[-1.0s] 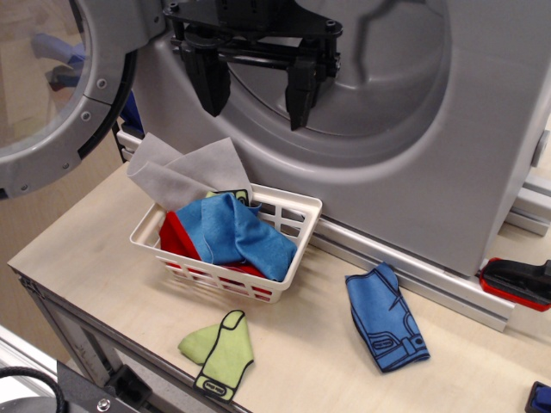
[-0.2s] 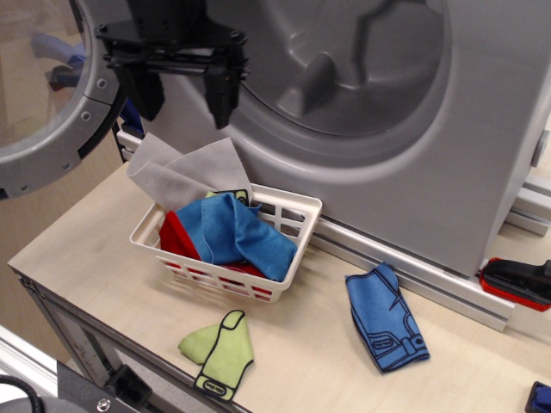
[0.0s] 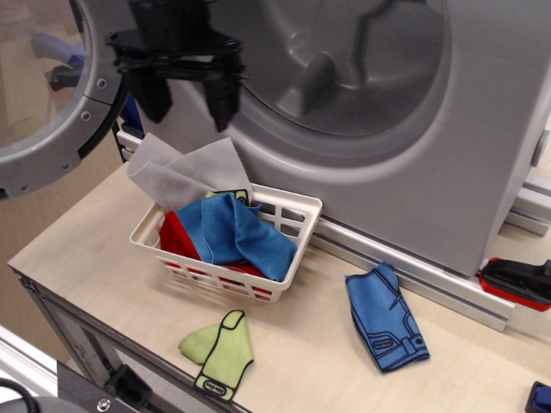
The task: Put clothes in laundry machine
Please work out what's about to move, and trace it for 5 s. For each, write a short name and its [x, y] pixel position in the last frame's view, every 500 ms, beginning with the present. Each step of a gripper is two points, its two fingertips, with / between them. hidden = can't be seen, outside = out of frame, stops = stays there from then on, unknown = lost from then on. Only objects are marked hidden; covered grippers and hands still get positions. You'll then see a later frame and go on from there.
blue cloth: [234, 234] [234, 234] [234, 234] [242, 241] [250, 249] [251, 224] [245, 133] [269, 21] [331, 9] [337, 34] [334, 62]
red cloth: [211, 252] [211, 252] [211, 252] [218, 258] [226, 264] [225, 243] [229, 175] [255, 73] [310, 59] [313, 76] [312, 95]
light grey cloth: [191, 179] [191, 179] [191, 179] [191, 181] [189, 183] [180, 172] [161, 129] [189, 75] [240, 69] [239, 74] [238, 83]
black robot gripper: [157, 121]/[221, 131] [166, 164]/[223, 173] [175, 207]/[224, 215] [196, 236]/[245, 244] [209, 261]/[253, 268] [215, 225]/[241, 231] [204, 130]/[226, 136] [215, 19]/[235, 25] outside [277, 36]/[325, 43] [247, 50]/[306, 53]

